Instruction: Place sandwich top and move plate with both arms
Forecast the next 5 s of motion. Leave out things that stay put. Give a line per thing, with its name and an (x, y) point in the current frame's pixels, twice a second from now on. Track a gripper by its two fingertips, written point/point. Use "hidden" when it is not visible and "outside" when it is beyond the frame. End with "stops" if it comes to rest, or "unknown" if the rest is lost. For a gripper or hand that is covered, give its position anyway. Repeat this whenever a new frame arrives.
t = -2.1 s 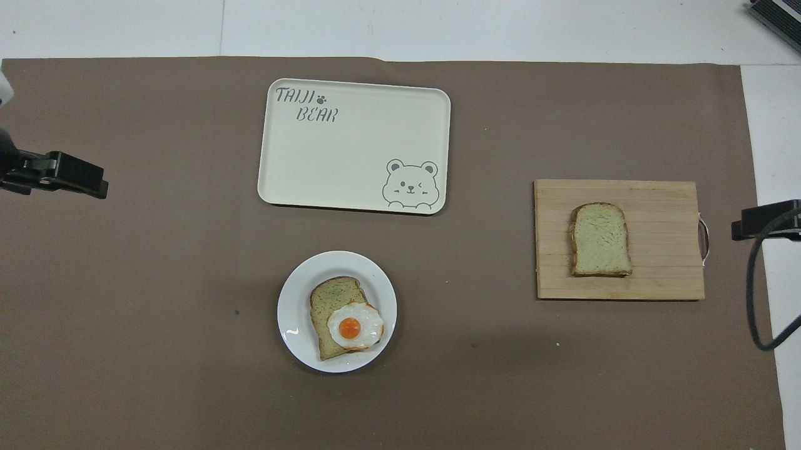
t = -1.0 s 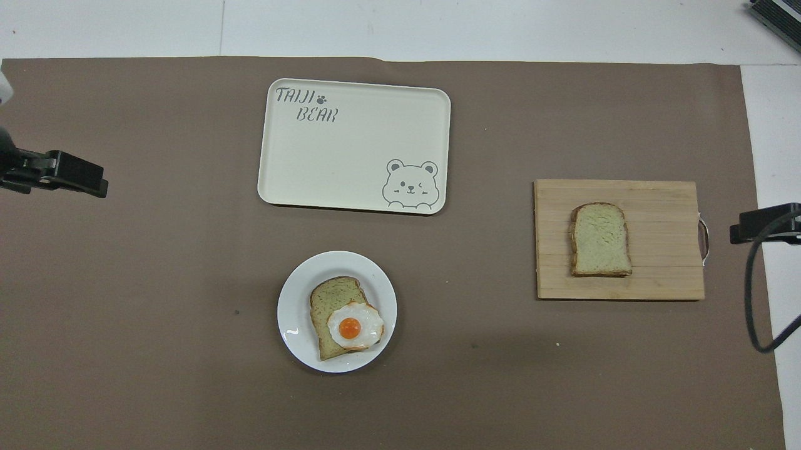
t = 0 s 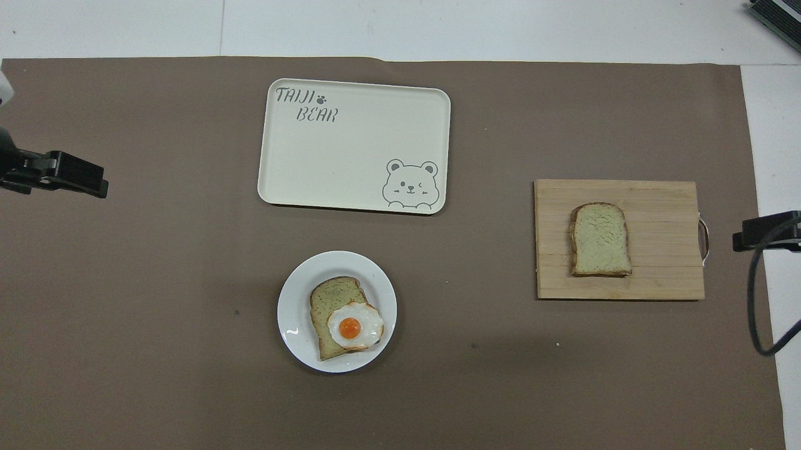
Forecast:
robot's right gripper: outside/(741, 242) outside/(741, 239) outside/(741, 239) outside/(741, 239) outside/(738, 240) (792, 244)/(721, 236) (750, 240)/(689, 232) (705, 238)/(654, 229) (674, 233)/(630, 229) (657, 236)/(616, 234) (648, 243)/(612, 241)

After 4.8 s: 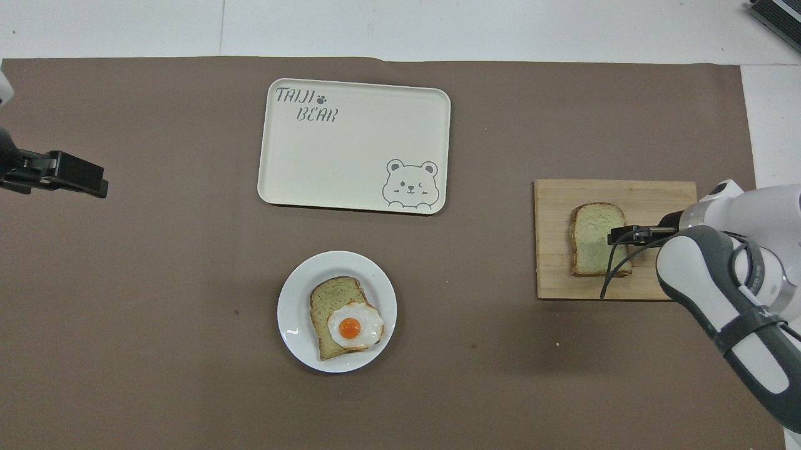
plain bread slice: (601, 240) (601, 240) (603, 239) (604, 235) (612, 241) (588, 254) (527, 269) (377, 298) (342, 310) stops
robot's left gripper: (99, 189)/(28, 186) (99, 189)/(28, 186) (99, 189)/(28, 186) (82, 188)/(8, 185) (85, 189)/(11, 186) (97, 193)/(24, 189) (97, 193)/(25, 189) (101, 199)/(29, 195) (103, 202)/(31, 198) (138, 218)/(76, 215) (192, 239)/(147, 228)
robot's right gripper: (653, 240)/(614, 238) (634, 243)/(613, 242) (626, 242)/(618, 242) (626, 238)/(623, 238) (640, 240)/(636, 240) (592, 261)/(588, 262) (499, 283)/(495, 284) (406, 300)/(401, 300) (366, 315)/(363, 315) (373, 313)/(358, 312) (433, 283)/(384, 281)

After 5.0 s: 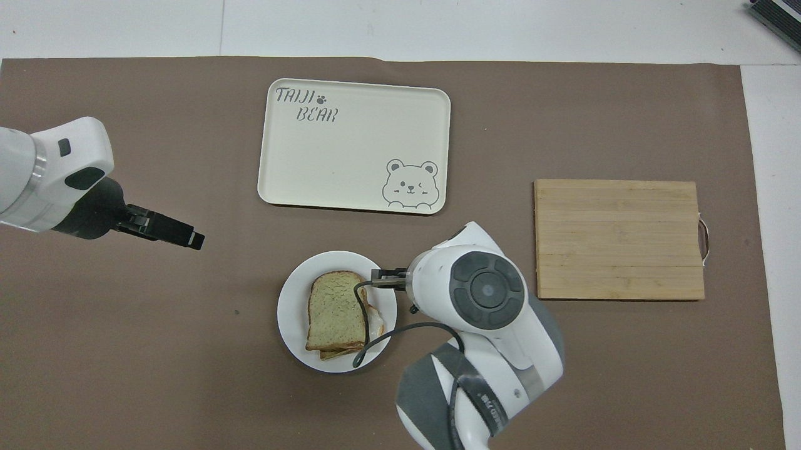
plain bread slice: (338, 311) (338, 311) (338, 311) (338, 311) (339, 314) (356, 340) (356, 329) (353, 298) (364, 231) (381, 165) (387, 150)
round white plate: (337, 311) (337, 311) (337, 311) (337, 311) (337, 312) (343, 318) (345, 309) (341, 279) (348, 219) (362, 156) (367, 141)
bread slice with egg topping: (340, 318) (340, 318) (340, 318) (340, 318) (341, 318) (348, 323) (349, 314) (345, 284) (351, 226) (365, 164) (371, 149)
fried egg: (355, 326) (355, 326) (355, 326) (355, 326) (357, 328) (371, 348) (374, 338) (373, 307) (385, 241) (399, 174) (403, 158)
robot's left gripper: (197, 240)/(153, 230) (247, 268)/(216, 261) (274, 293)/(250, 288) (294, 312)/(278, 308) (298, 315)/(290, 312) (305, 319)/(304, 318) (308, 313)/(307, 312) (300, 262)/(299, 262) (315, 210)/(313, 211) (327, 166)/(326, 168) (332, 158)/(330, 159)
robot's right gripper: (441, 279)/(391, 277) (533, 247)/(476, 247) (619, 241)/(555, 238) (709, 246)/(637, 245) (734, 252)/(660, 251) (744, 254)/(669, 252) (747, 252)/(672, 253) (753, 250)/(678, 251) (792, 250)/(713, 247) outside/(726, 228) outside/(724, 228)

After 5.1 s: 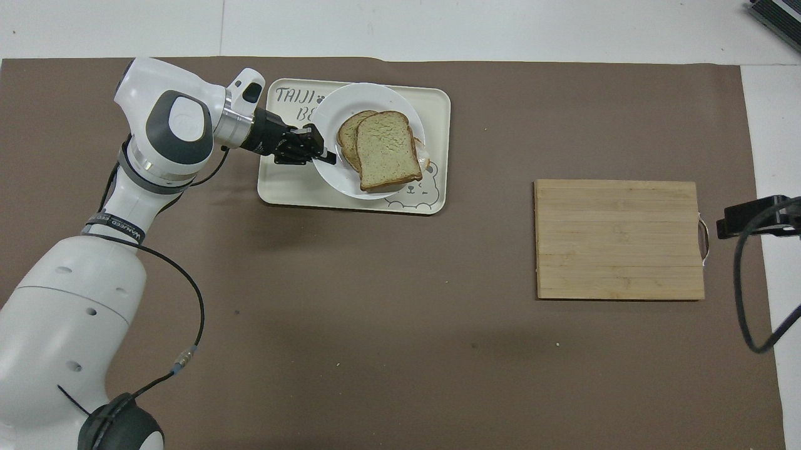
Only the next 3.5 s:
robot's left gripper: (334, 159)/(332, 160) (323, 156)/(309, 164) (288, 121)/(249, 124) (227, 114)/(174, 107) (150, 148)/(85, 143) (92, 171)/(23, 169) (89, 203)/(18, 202) (93, 207)/(22, 206)

